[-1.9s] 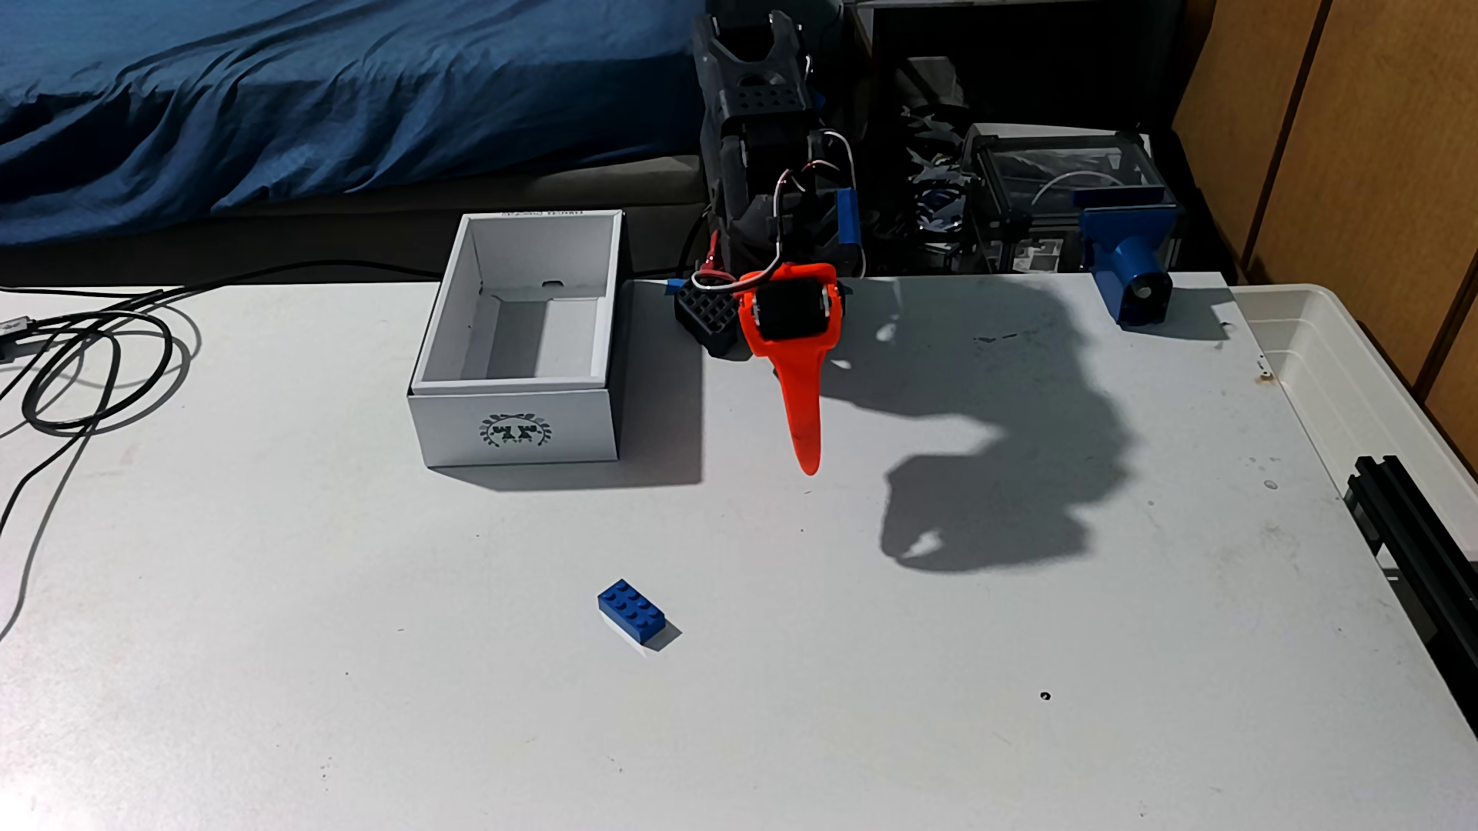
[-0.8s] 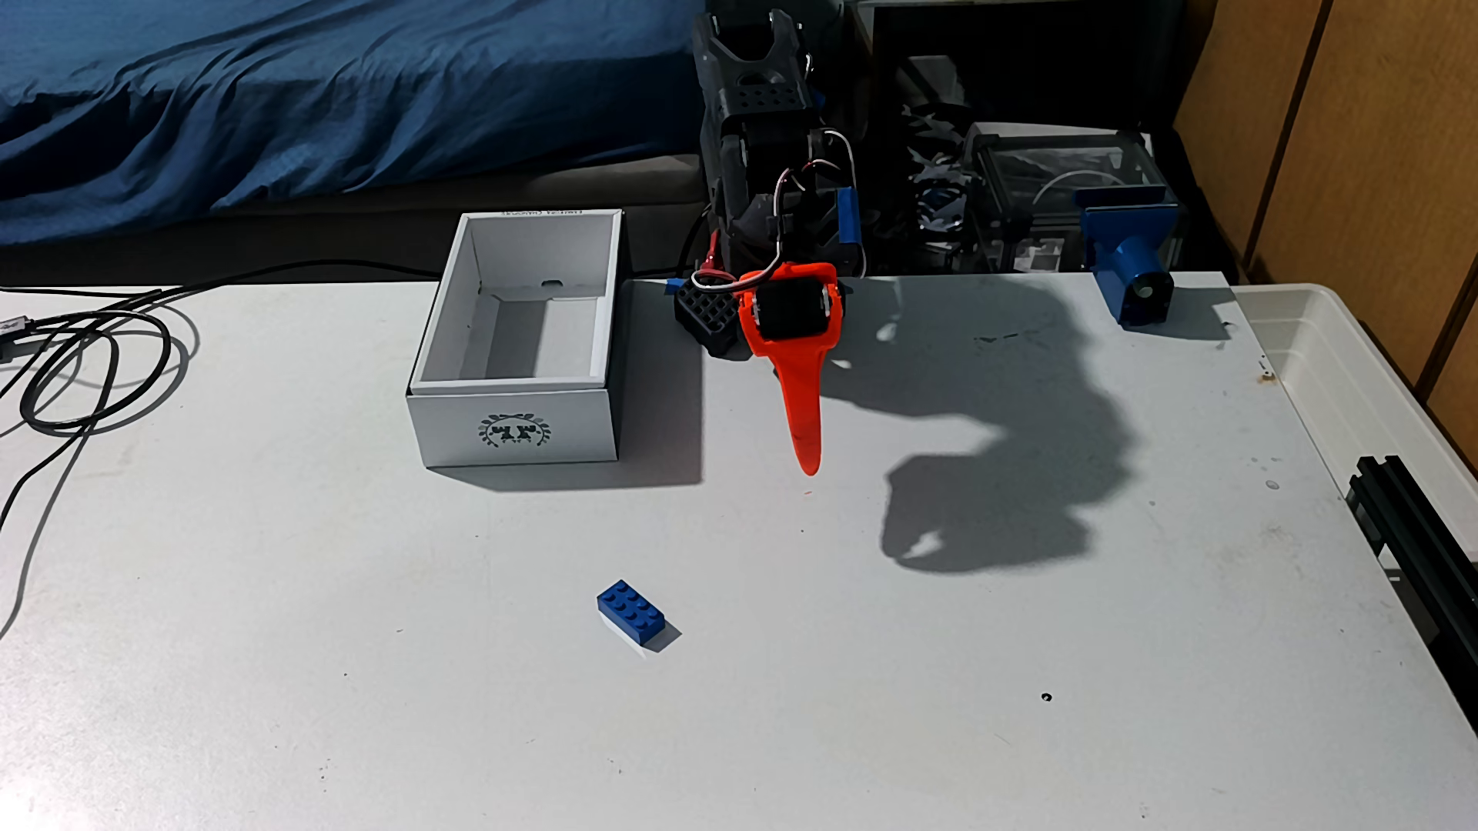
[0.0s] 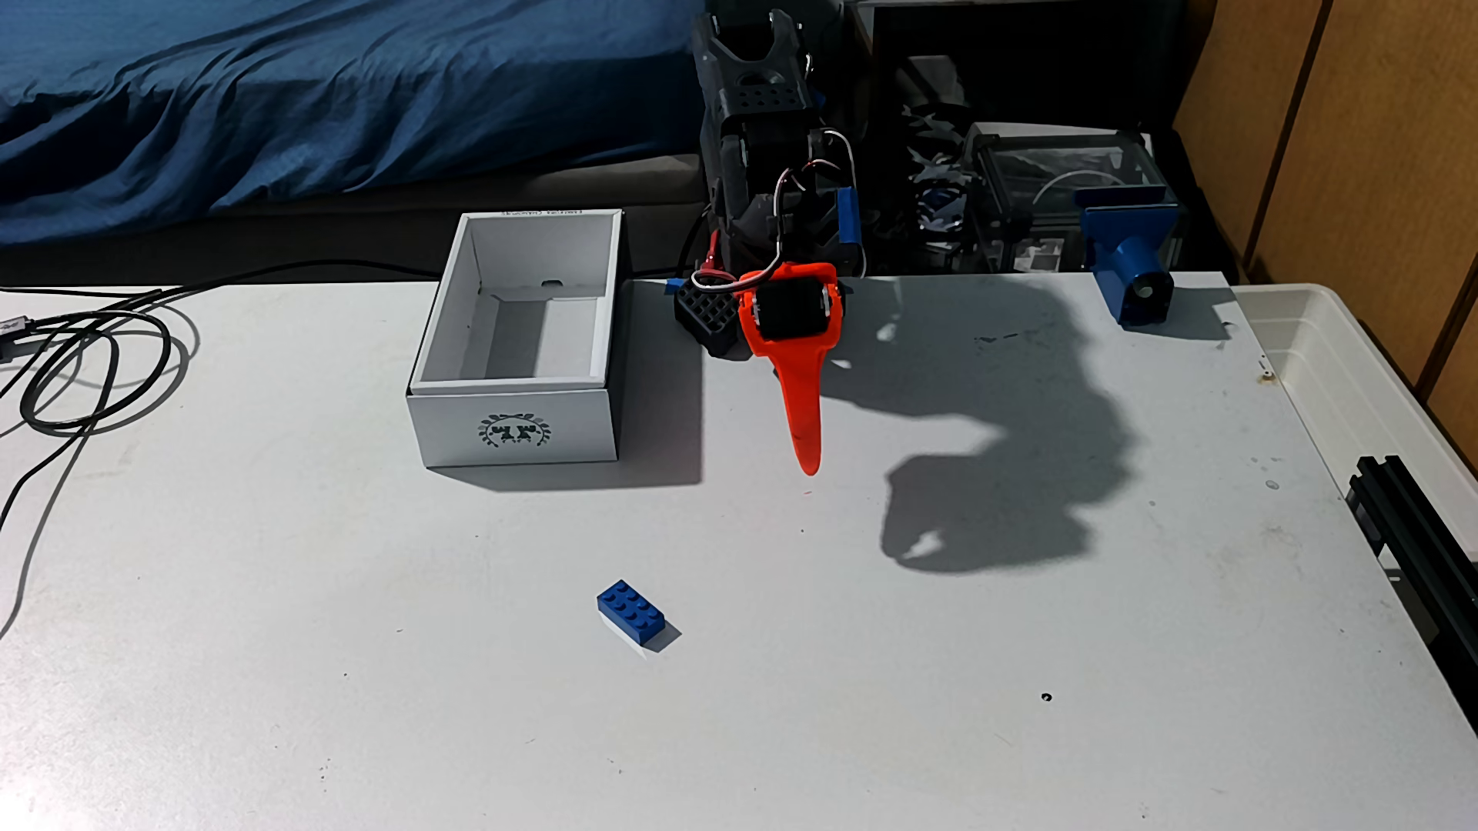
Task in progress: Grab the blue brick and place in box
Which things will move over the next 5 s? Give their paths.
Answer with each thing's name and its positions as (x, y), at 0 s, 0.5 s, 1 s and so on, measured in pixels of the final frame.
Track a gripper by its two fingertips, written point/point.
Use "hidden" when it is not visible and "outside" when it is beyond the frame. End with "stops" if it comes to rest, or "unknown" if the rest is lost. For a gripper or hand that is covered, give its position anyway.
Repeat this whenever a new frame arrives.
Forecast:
gripper: (815, 477)/(815, 477) (815, 477)/(815, 477) (815, 477)/(815, 477) (815, 477)/(815, 477) (815, 477)/(815, 477) (812, 466)/(812, 466) (649, 391)/(649, 391) (608, 350)/(607, 350) (587, 344)/(586, 344) (607, 417)/(606, 417) (673, 528)/(673, 528)

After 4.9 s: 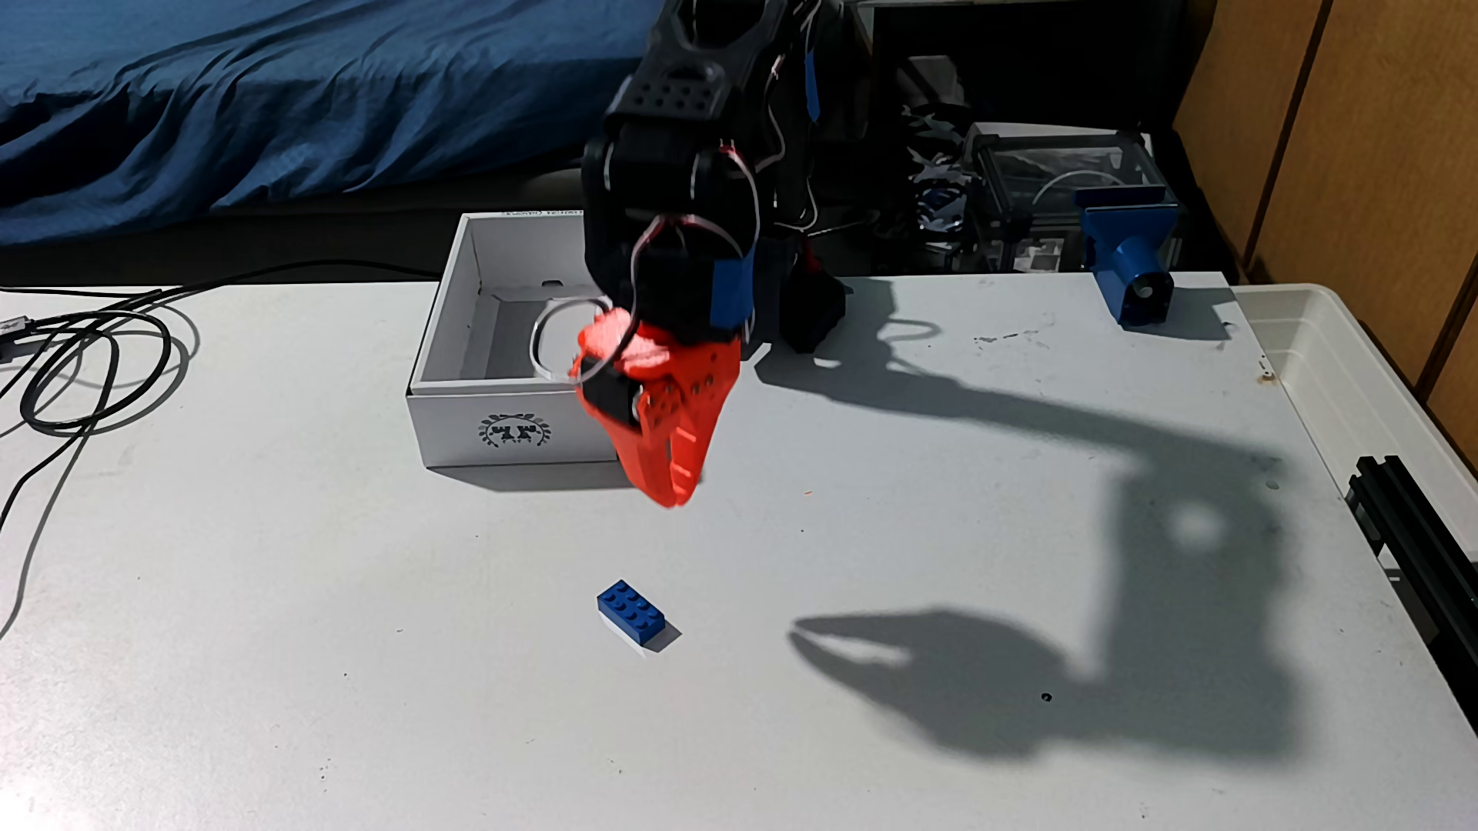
blue toy brick: (631, 612) (631, 612) (631, 612) (631, 612) (631, 612) (631, 612) (631, 612) (633, 610) (636, 608) (582, 536) (500, 409)
gripper: (673, 513)/(673, 513) (616, 531)/(615, 531) (582, 528)/(552, 542) (636, 566)/(593, 588) (648, 582)/(593, 616) (654, 593)/(596, 634) (649, 605)/(589, 646) (643, 618)/(610, 640) (644, 615)/(631, 623) (613, 564)/(600, 572) (509, 411)/(493, 414)

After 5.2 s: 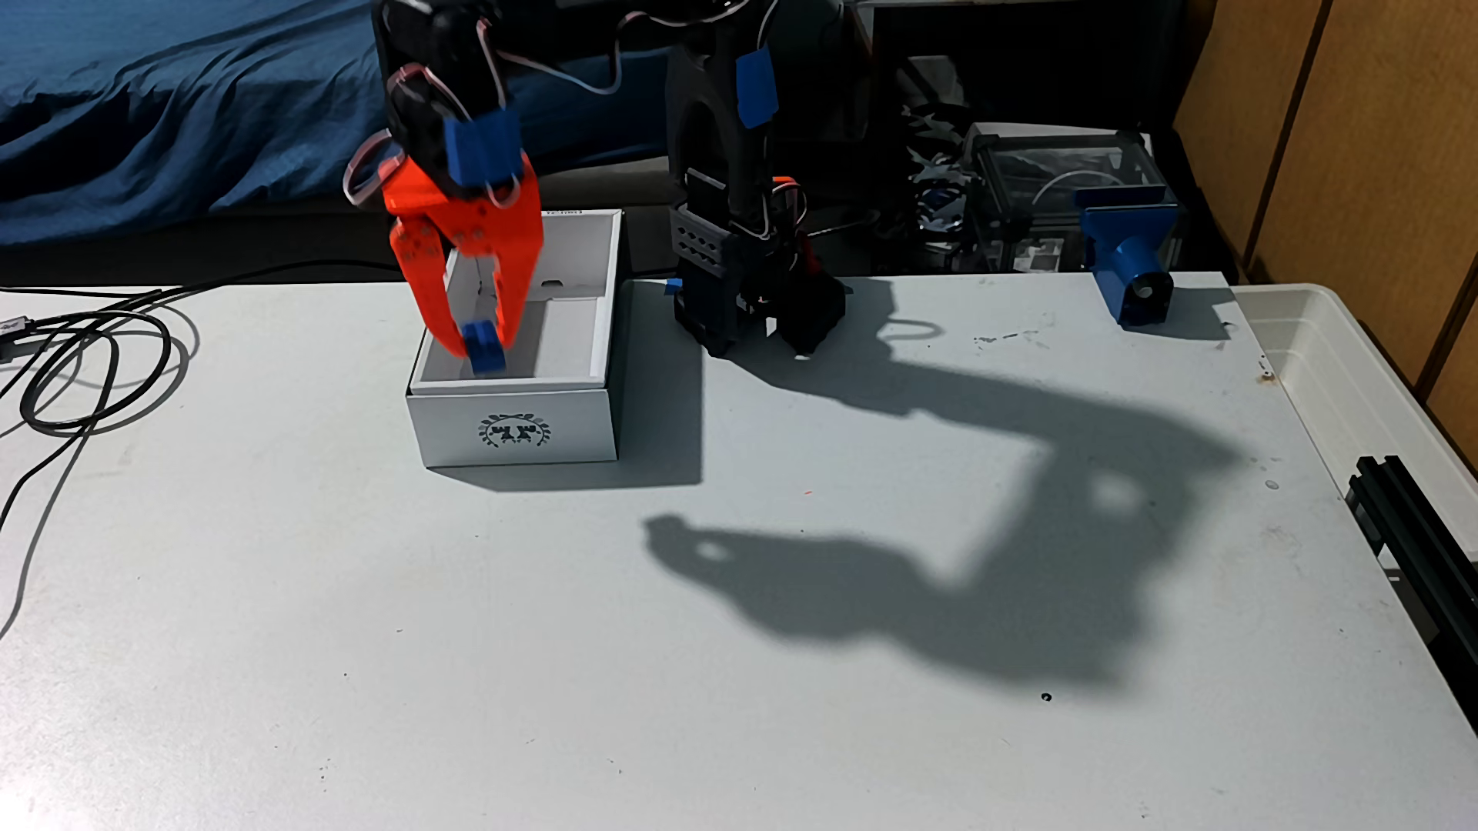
blue toy brick: (483, 346) (499, 275) (533, 312) (524, 386) stops
gripper: (498, 350)/(482, 353) (509, 279)/(496, 284) (535, 316)/(524, 321) (538, 301)/(512, 312) (481, 225)/(450, 228) (446, 283)/(409, 273) (475, 334)/(433, 314) (725, 409)/(702, 397) (778, 412)/(774, 391) (808, 448)/(814, 435) (807, 444)/(808, 443)

